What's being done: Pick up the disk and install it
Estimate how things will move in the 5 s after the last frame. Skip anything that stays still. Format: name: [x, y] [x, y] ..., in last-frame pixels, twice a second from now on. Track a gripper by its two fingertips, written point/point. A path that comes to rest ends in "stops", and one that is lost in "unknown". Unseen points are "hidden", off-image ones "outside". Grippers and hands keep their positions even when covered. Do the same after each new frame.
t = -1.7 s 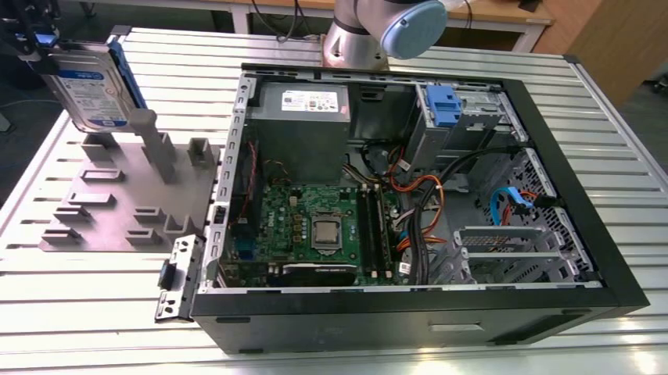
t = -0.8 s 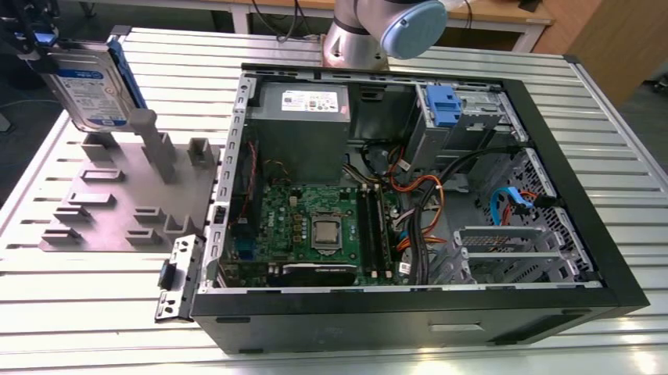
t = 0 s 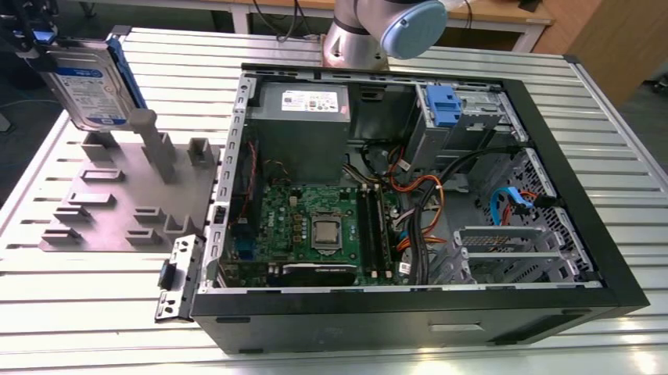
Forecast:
gripper: [59, 57]/[50, 69] [59, 56]/[49, 68] [58, 55]/[49, 68] [58, 54]/[48, 67] [58, 54]/[48, 66] [57, 53]/[47, 65] [57, 52]/[47, 65] [56, 51]/[46, 63] [55, 49]/[45, 62] stops

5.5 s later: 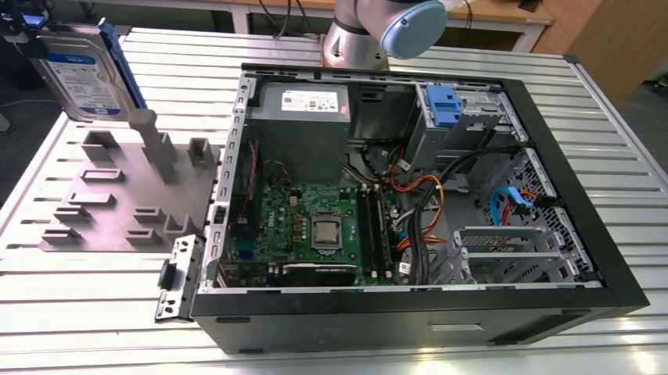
hard disk in blue caddy: [89, 73] [88, 71] [88, 70] [87, 69] [86, 67] [86, 66] [85, 65] stops
gripper: [51, 43]/[41, 56] [50, 41]/[40, 54] [49, 40]/[39, 53] [49, 39]/[38, 51] [48, 38]/[38, 50] [48, 37]/[37, 50] [47, 36]/[36, 48] [46, 35]/[35, 47] [45, 33]/[34, 46] stops

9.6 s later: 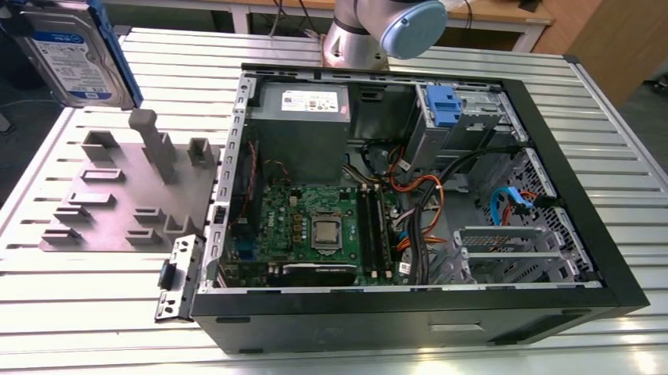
hard disk in blue caddy: [78, 53] [78, 52] [77, 52] [77, 51] [76, 49] [75, 47] [74, 46] [73, 44] [72, 42] stops
gripper: [38, 21]/[27, 34] [38, 21]/[26, 33] [37, 20]/[26, 32] [37, 19]/[25, 31] [35, 17]/[24, 29] [34, 15]/[23, 28] [33, 13]/[21, 25] [32, 11]/[20, 23] [30, 8]/[18, 20] stops

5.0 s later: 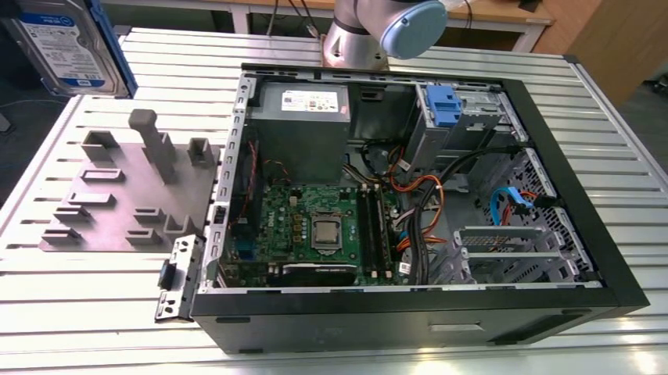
gripper: [27, 4]/[15, 16] [27, 3]/[14, 15] outside/[12, 11] outside/[11, 10] outside/[10, 8] outside/[9, 7] outside/[8, 5] stops

